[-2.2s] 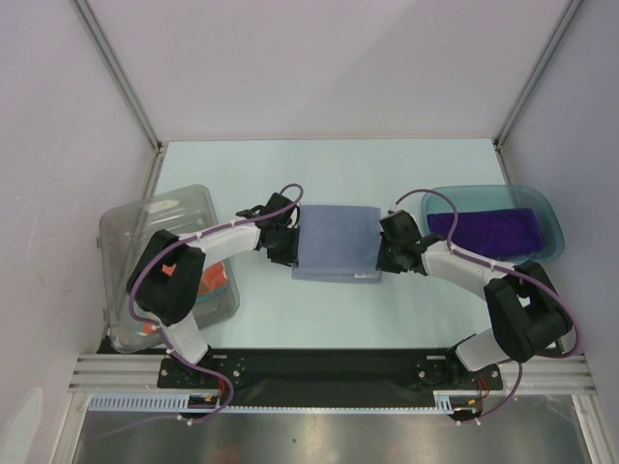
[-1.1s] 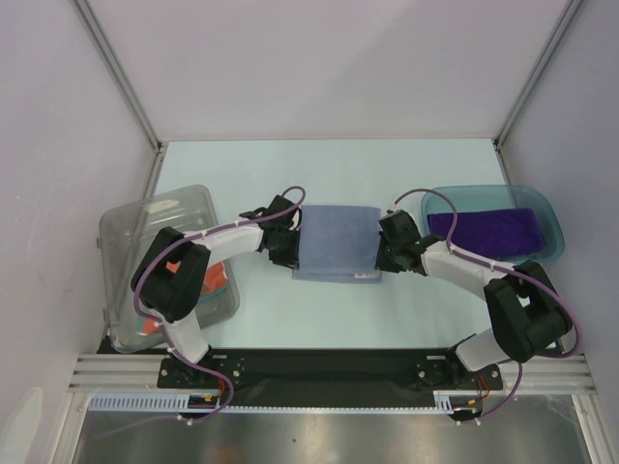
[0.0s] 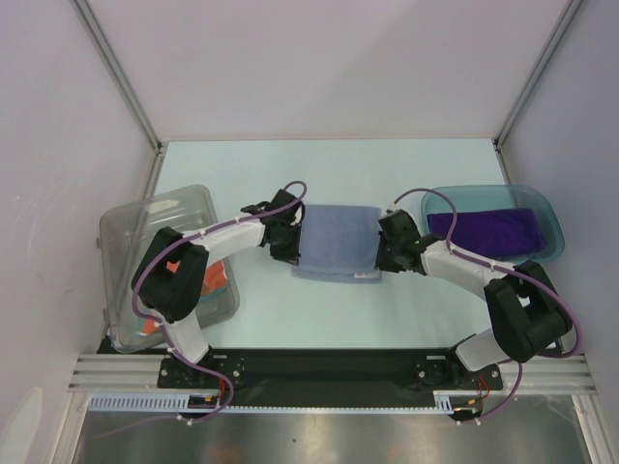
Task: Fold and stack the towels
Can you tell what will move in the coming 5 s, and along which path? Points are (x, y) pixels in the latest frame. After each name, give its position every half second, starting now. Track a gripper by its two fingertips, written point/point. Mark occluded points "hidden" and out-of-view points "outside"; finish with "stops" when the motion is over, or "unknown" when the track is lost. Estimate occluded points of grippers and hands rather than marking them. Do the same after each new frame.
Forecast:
robot's left gripper: (296, 263)/(297, 263) (296, 263)/(298, 263) (297, 264)/(297, 264) (293, 274)/(293, 274) (294, 272)/(294, 272) (293, 280)/(293, 280) (287, 281)/(293, 282) (305, 225)/(313, 226) (298, 228)/(306, 229) (301, 217)/(310, 218) (299, 223)/(308, 224)
robot's right gripper: (377, 266)/(377, 266) (377, 266)/(377, 266) (379, 266)/(379, 266) (380, 277)/(380, 277) (380, 273)/(380, 273) (382, 286)/(382, 286) (382, 287)/(388, 289) (373, 257)/(378, 258) (378, 259)/(380, 259) (378, 224)/(380, 224) (380, 227)/(382, 227)

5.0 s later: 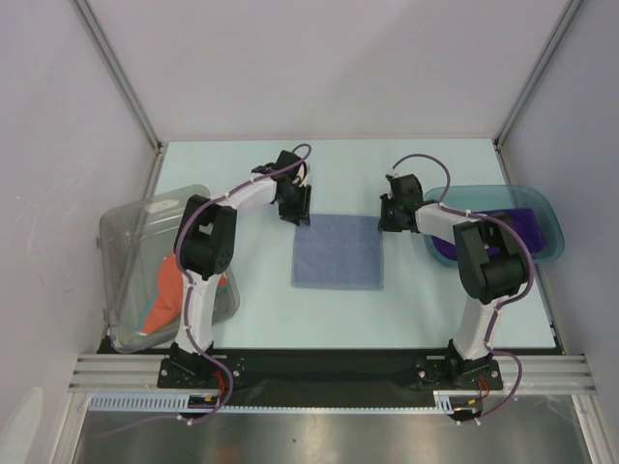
blue bear-print towel: (339, 252) (339, 252) (339, 252) (339, 252) (339, 252) (339, 252) (339, 251) (339, 251) (339, 252) (339, 256) (339, 266)
robot's left gripper: (299, 223)/(308, 224) (295, 207)/(308, 210) (296, 209)/(308, 214) (296, 209)/(304, 213) (301, 214)/(301, 214) (296, 197)/(304, 201) (295, 206)/(303, 211) (299, 215)/(300, 216) (301, 216)/(301, 216) (298, 222)/(298, 222) (296, 263)/(296, 263)
robot's right gripper: (380, 227)/(382, 227) (378, 219)/(384, 218) (371, 217)/(379, 216) (378, 217)/(382, 216) (380, 218)/(380, 218) (379, 213)/(379, 213) (379, 213)/(379, 213) (380, 213)/(380, 213) (381, 213)/(381, 213) (385, 228)/(385, 228) (389, 256)/(389, 256)

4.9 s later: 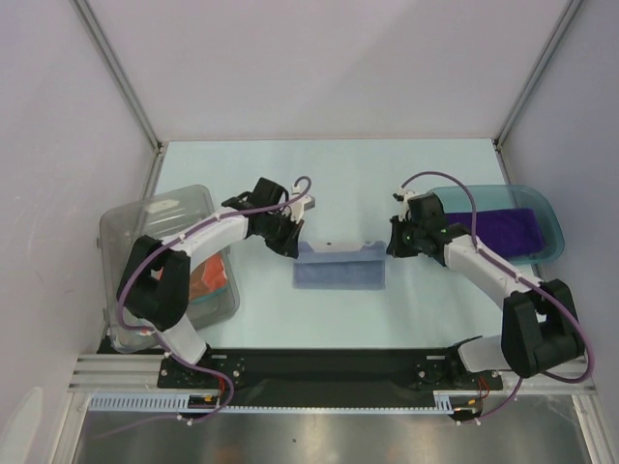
blue bear-print towel: (339, 266) (339, 269) (339, 270) (340, 271) (340, 272) (338, 271) (337, 270) (337, 270) (352, 263) (379, 251) (406, 238)
robot's left gripper: (297, 256)/(297, 256) (295, 275)/(295, 275) (290, 280)/(296, 283) (300, 264)/(309, 268) (295, 270)/(307, 272) (304, 259)/(316, 261) (299, 245)/(315, 246) (287, 278)/(300, 279) (285, 277)/(298, 278) (264, 227)/(285, 229) (261, 235)/(280, 238)
robot's right gripper: (389, 250)/(389, 250) (387, 275)/(387, 275) (386, 283)/(391, 284) (380, 274)/(383, 274) (379, 279)/(382, 279) (382, 264)/(386, 264) (374, 253)/(389, 254) (369, 270)/(387, 273) (374, 274)/(376, 274) (382, 249)/(382, 249) (442, 221)/(442, 221)

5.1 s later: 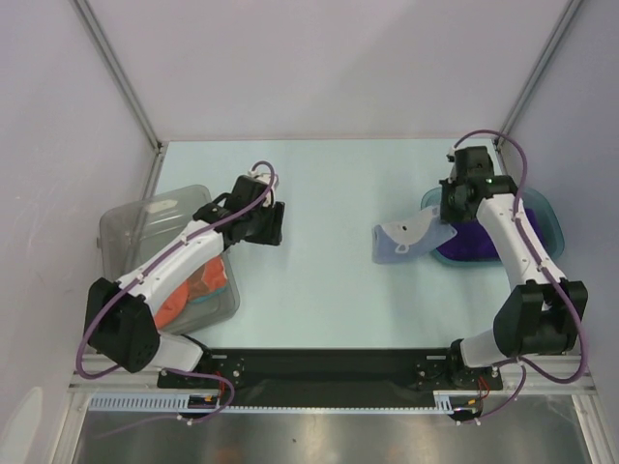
blue bear-print towel: (410, 237) (452, 220) (465, 218) (473, 219) (480, 223) (486, 225) stops
orange and brown towel: (185, 280) (185, 280) (185, 280) (185, 280) (185, 280) (185, 280) (188, 264) (220, 212) (321, 237) (324, 238) (326, 239)
robot's left gripper: (261, 235)/(280, 238) (261, 238)/(280, 242) (266, 212)/(287, 217) (272, 198)/(294, 203) (264, 194)/(292, 199) (179, 222)/(211, 207) (195, 272)/(201, 267) (207, 155)/(211, 153) (293, 238)/(304, 236) (278, 225)/(295, 222) (281, 210)/(297, 207)
robot's right gripper: (445, 221)/(445, 221) (497, 210)/(497, 210) (509, 208)/(509, 208) (520, 207)/(520, 207) (507, 201)/(538, 208) (428, 174)/(463, 177) (389, 194)/(422, 192) (385, 191)/(418, 189) (380, 205)/(412, 205) (355, 211)/(377, 212) (350, 190)/(360, 190)

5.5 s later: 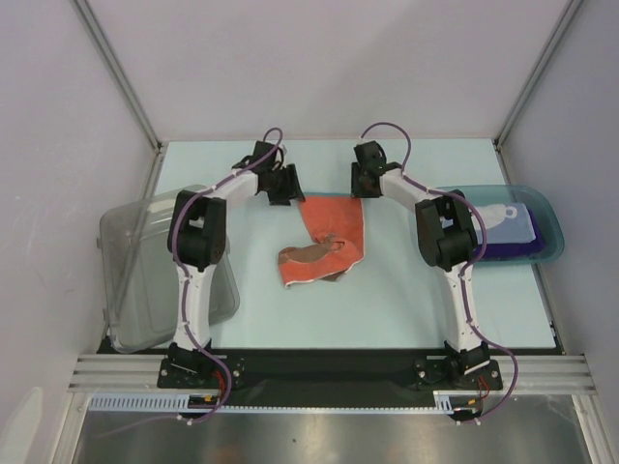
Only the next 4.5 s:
orange and brown towel: (329, 240) (328, 249) (329, 258) (343, 258) stops
robot's left gripper: (291, 204)/(305, 200) (303, 196)/(303, 196) (298, 249)/(315, 249) (314, 237)/(330, 240) (317, 250)/(330, 259) (314, 185)/(333, 209) (315, 221)/(320, 240) (335, 247)/(333, 264) (338, 263)/(337, 269) (336, 261)/(335, 267)
robot's right gripper: (356, 195)/(365, 195) (361, 192)/(361, 192) (395, 239)/(395, 239) (420, 264)/(420, 264) (417, 263)/(417, 263) (414, 258)/(414, 258) (419, 254)/(419, 254) stops

